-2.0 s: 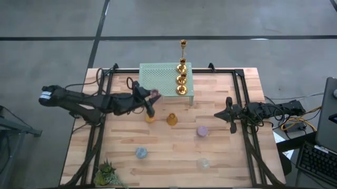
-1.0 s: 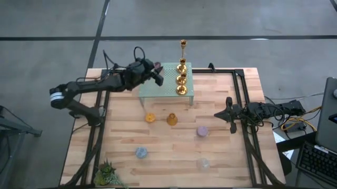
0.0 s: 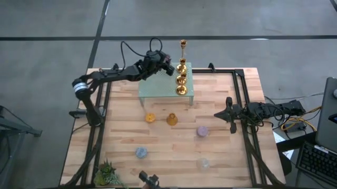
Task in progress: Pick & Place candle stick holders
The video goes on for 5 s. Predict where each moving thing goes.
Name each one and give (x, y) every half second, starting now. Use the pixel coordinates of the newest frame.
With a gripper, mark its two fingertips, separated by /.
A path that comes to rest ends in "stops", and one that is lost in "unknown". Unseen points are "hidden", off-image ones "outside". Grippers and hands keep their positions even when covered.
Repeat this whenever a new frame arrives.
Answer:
robot's left gripper: (166, 56)/(169, 58) (167, 58)/(171, 60) (166, 59)/(170, 62) (164, 57)/(171, 62) (159, 56)/(166, 61) (155, 59)/(162, 65) (146, 69)/(152, 76) (144, 85)/(147, 95) (147, 101)/(147, 112) (147, 113)/(146, 124) (147, 121)/(146, 131)

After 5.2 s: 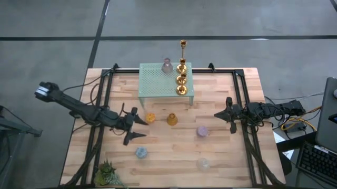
robot's left gripper: (148, 125)/(146, 135) (151, 122)/(152, 132) (156, 119)/(159, 128) (158, 116)/(162, 127) (158, 116)/(163, 126) (159, 114)/(164, 124) (161, 114)/(166, 124) (163, 114)/(169, 124) (170, 113)/(175, 122) (173, 111)/(178, 120) (173, 111)/(177, 117)

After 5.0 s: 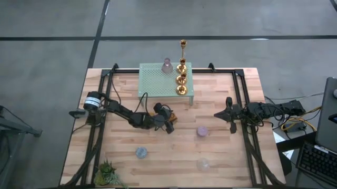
amber glass candlestick holder: (172, 119) (171, 118) (171, 118) (171, 118) (169, 111) (165, 98) (166, 90) (167, 82) (168, 76) stops
robot's left gripper: (173, 111)/(177, 117) (174, 112)/(177, 116) (174, 112)/(177, 116) (175, 113)/(177, 116) (173, 110)/(175, 114) (166, 90)/(169, 93) (166, 74)/(169, 77) (170, 69)/(173, 72) (169, 69)/(172, 72) (168, 69)/(172, 73) (168, 68)/(174, 75)

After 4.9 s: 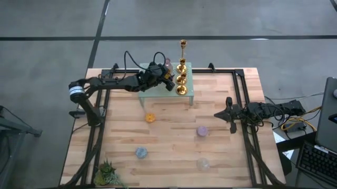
robot's left gripper: (167, 68)/(173, 74) (165, 66)/(172, 72) (159, 64)/(166, 72) (158, 73)/(163, 82) (156, 87)/(160, 96) (146, 99)/(148, 109) (149, 114)/(149, 124) (150, 118)/(150, 128) (146, 136)/(144, 147) (140, 142)/(140, 154) (142, 149)/(143, 162)

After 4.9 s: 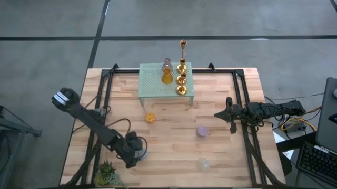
blue glass candle holder: (142, 154) (143, 154) (143, 153) (145, 151) (147, 149) (148, 146) (148, 142) (148, 137) (149, 130) (150, 120) (151, 115)
robot's left gripper: (141, 148)/(141, 161) (143, 149)/(143, 162) (144, 146)/(145, 158) (146, 144)/(146, 156) (150, 142)/(151, 153) (152, 141)/(152, 153) (151, 136)/(152, 147) (151, 133)/(151, 145) (151, 124)/(153, 135) (151, 114)/(154, 124) (151, 110)/(155, 119)

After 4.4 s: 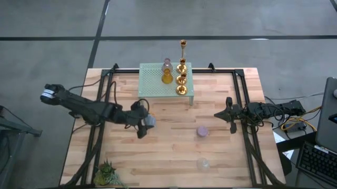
blue glass candle holder: (150, 121) (150, 116) (151, 111) (152, 106) (151, 100) (150, 91) (150, 78) (151, 71) (152, 67) stops
robot's left gripper: (151, 115)/(154, 126) (151, 111)/(155, 121) (152, 107)/(156, 117) (152, 100)/(156, 109) (151, 96)/(156, 105) (150, 86)/(155, 94) (148, 76)/(155, 83) (148, 68)/(155, 74) (151, 66)/(158, 71) (149, 65)/(158, 72) (149, 64)/(158, 71)

